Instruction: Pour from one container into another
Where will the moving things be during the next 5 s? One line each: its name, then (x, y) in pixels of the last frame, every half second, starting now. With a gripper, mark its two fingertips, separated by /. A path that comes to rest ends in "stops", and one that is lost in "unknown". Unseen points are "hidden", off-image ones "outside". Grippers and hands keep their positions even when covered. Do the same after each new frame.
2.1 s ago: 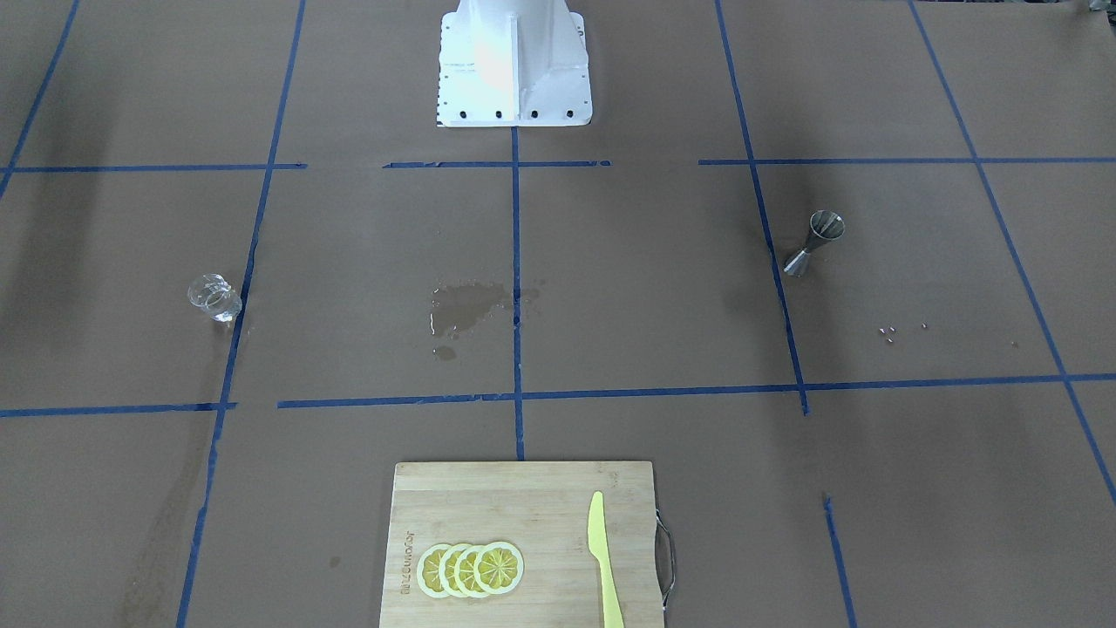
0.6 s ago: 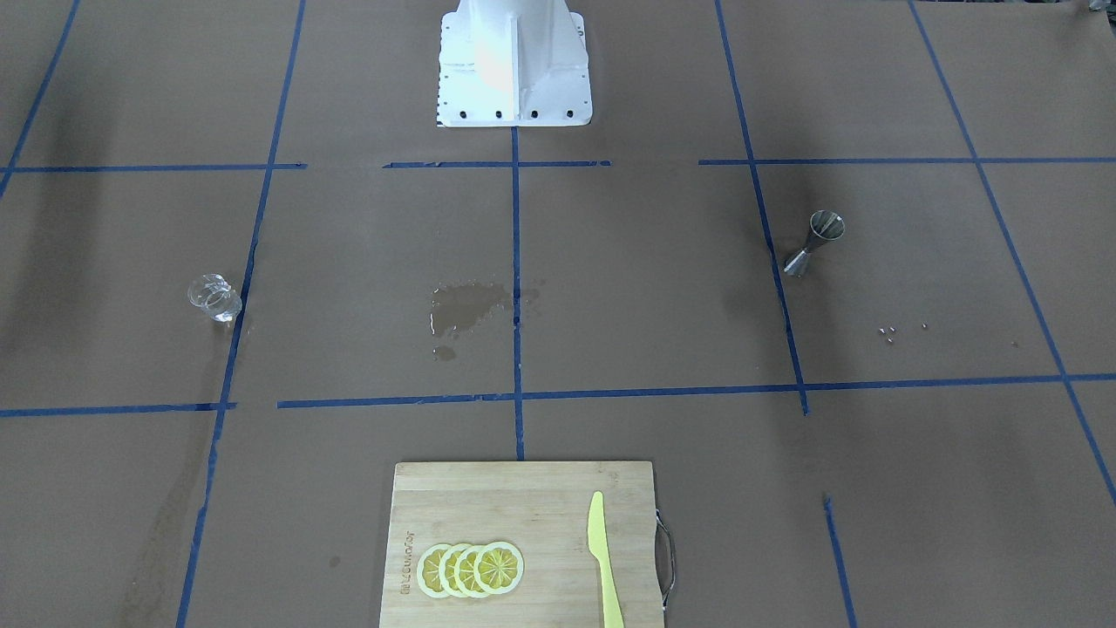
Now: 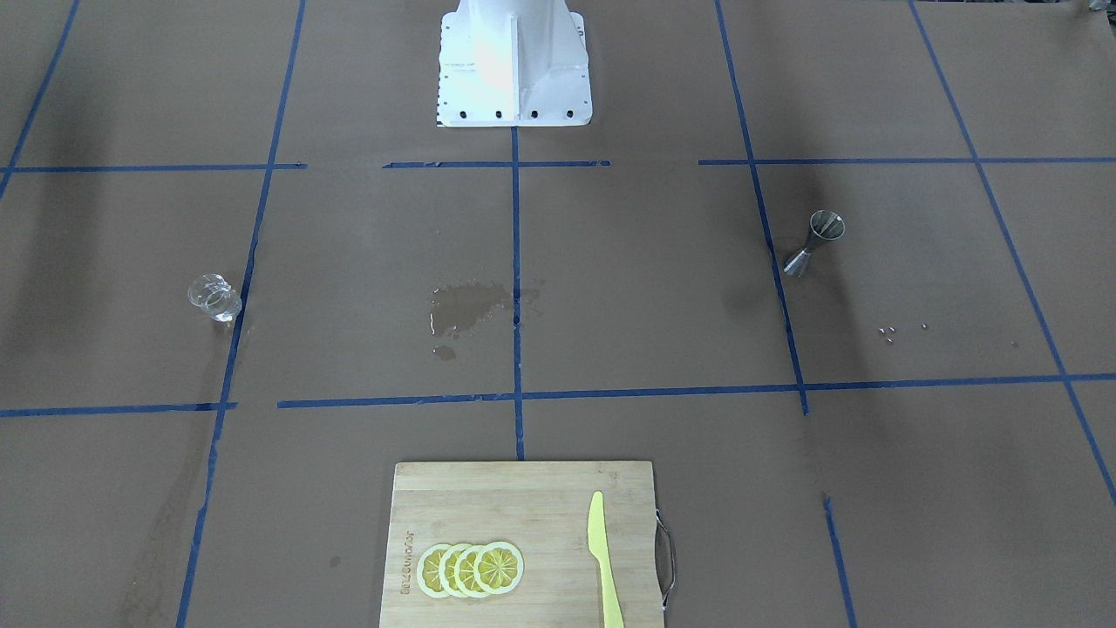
robot's left gripper: outside outside outside/(1070, 226) (1030, 264)/(967, 234) (985, 255)/(920, 228) (934, 250)/(871, 230) (886, 232)/(825, 216) (851, 233)/(792, 219) (837, 249)/(779, 237) (834, 256)/(779, 245) (822, 261)/(791, 255)

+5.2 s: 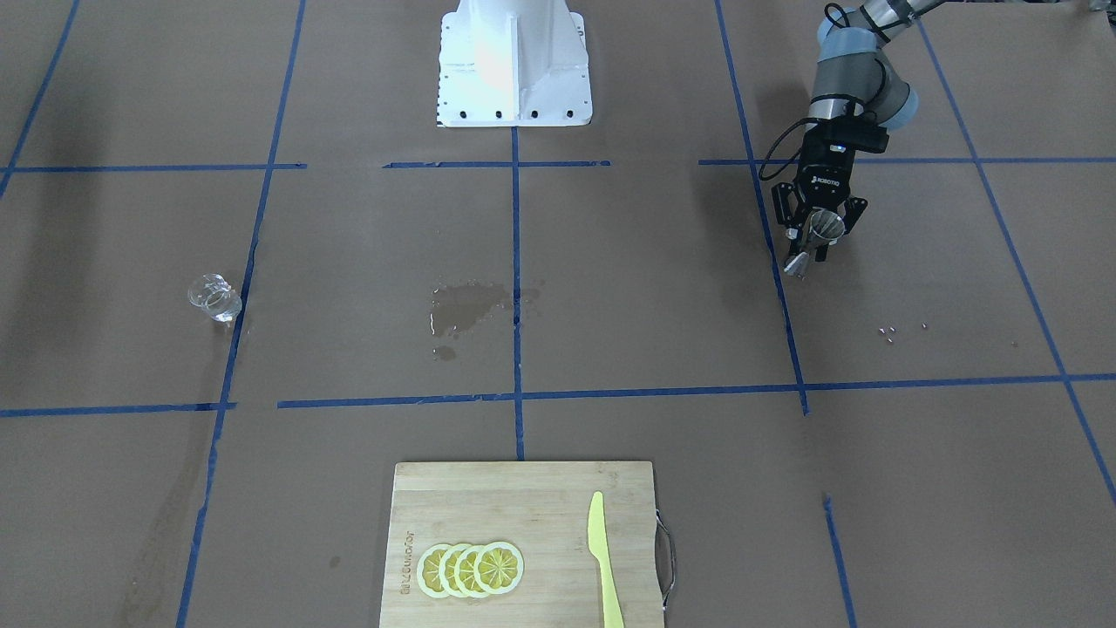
steel jigger: (813, 242) (816, 241) (811, 231) (800, 214) (773, 201) (739, 188) (667, 198) (583, 214) (521, 227) stops
robot's left gripper: (819, 262)/(794, 257) (820, 261)/(798, 257) (815, 257)/(802, 254) (805, 244)/(792, 240) (774, 223)/(762, 217) (732, 206)/(724, 197) (627, 214)/(624, 203) (538, 243)/(535, 231) (514, 248)/(511, 235) stops
robot's right gripper: outside outside outside outside outside outside outside outside outside (66, 223)/outside (153, 230)/(78, 244)

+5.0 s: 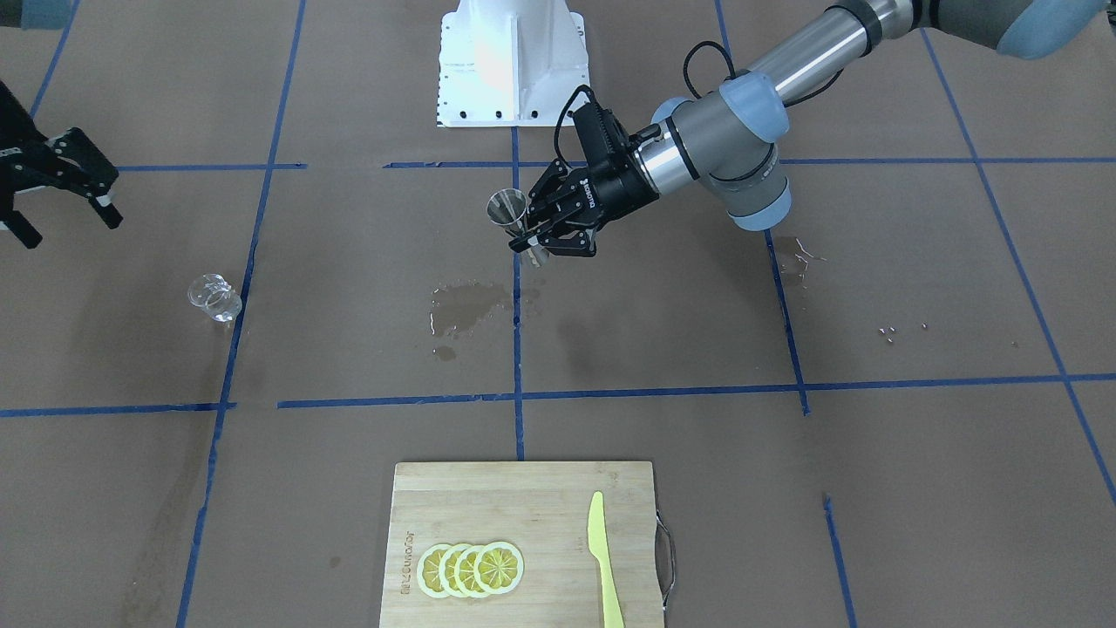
small clear glass cup: (214, 298) (214, 298) (214, 298) (214, 298) (214, 298) (214, 298) (214, 298) (215, 298) (218, 294) (226, 290) (256, 279)
robot's right gripper: (149, 230)/(73, 244) (206, 235)/(132, 245) (215, 254)/(144, 262) (231, 278)/(163, 284) (243, 290)/(177, 296) (249, 298)/(185, 302) (241, 309)/(195, 311) (236, 312)/(201, 314) (239, 309)/(203, 312) (241, 304)/(205, 309) (260, 296)/(222, 304)

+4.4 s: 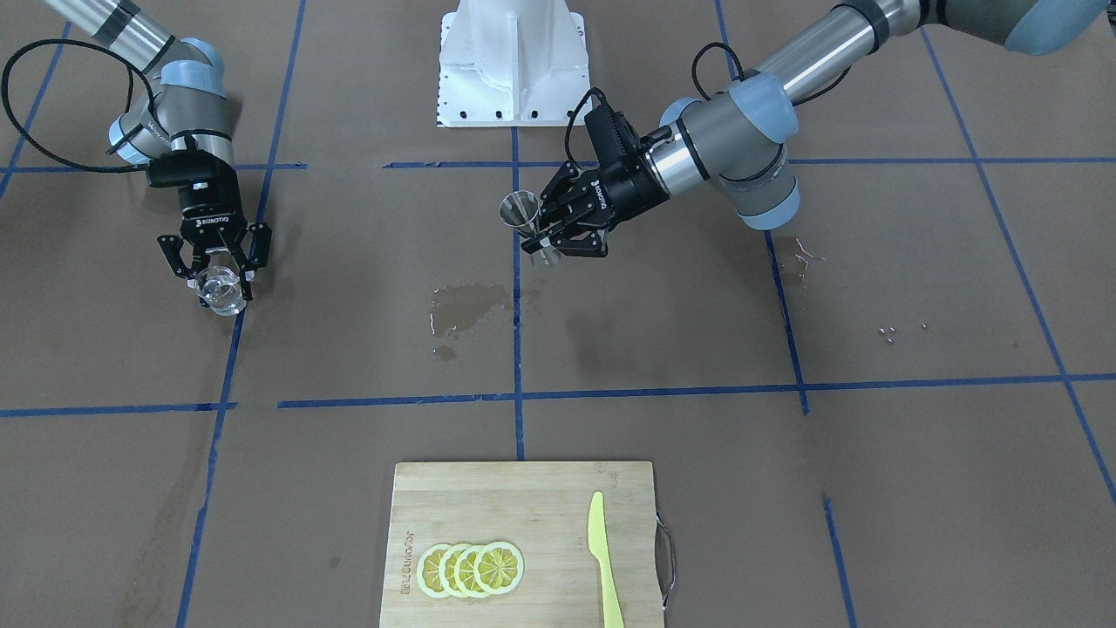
small clear glass cup: (221, 291) (251, 281) (284, 269) (325, 254) (367, 238) (408, 222) (443, 208) (455, 200) (462, 197) stops
robot's right gripper: (242, 303)/(205, 308) (254, 299)/(216, 307) (312, 284)/(273, 294) (351, 266)/(310, 275) (389, 251)/(347, 257) (445, 233)/(404, 238) (455, 222)/(417, 224) (469, 215)/(432, 213) stops

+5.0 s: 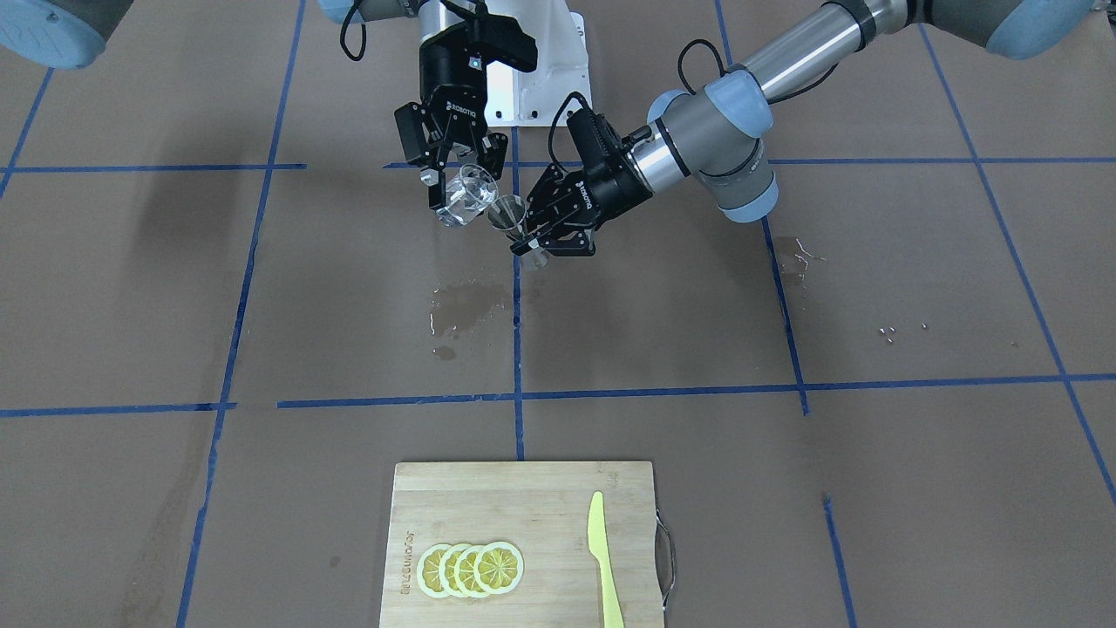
robot's right gripper: (471, 214)/(437, 207) (466, 212)/(436, 201) (464, 210)/(437, 197) (460, 211)/(437, 198) (457, 212)/(435, 197) (457, 211)/(436, 196) (457, 211)/(437, 196) (463, 207)/(441, 192) (467, 200)/(443, 185) (478, 192)/(448, 181) (475, 204)/(437, 200)

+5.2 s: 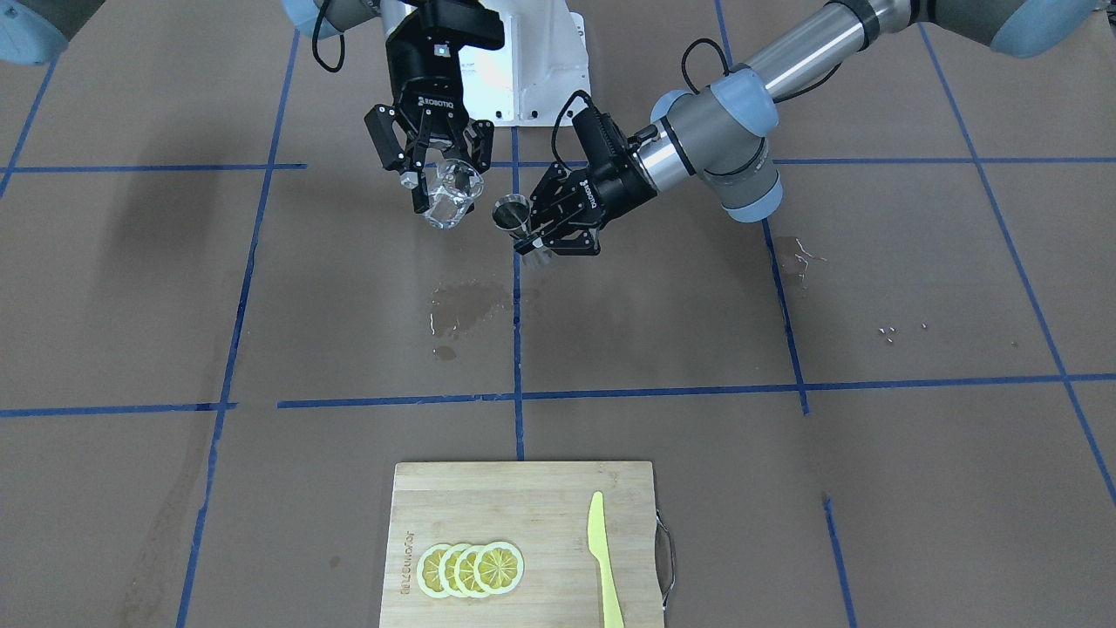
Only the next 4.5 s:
steel jigger: (521, 229) (528, 232) (582, 231) (643, 230) (703, 229) (762, 233) (820, 239) (841, 240) stops
small clear glass cup: (450, 194) (423, 198) (418, 201) stops
robot's left gripper: (517, 250)/(513, 238) (521, 253)/(516, 241) (557, 252)/(551, 240) (619, 260)/(612, 248) (707, 253)/(698, 242) (785, 245)/(774, 235) (832, 268)/(820, 260) (849, 274)/(836, 266) (837, 266)/(825, 260) (836, 258)/(824, 253)
robot's right gripper: (462, 210)/(422, 208) (437, 216)/(395, 216) (432, 219)/(390, 218) (429, 222)/(388, 222) stops

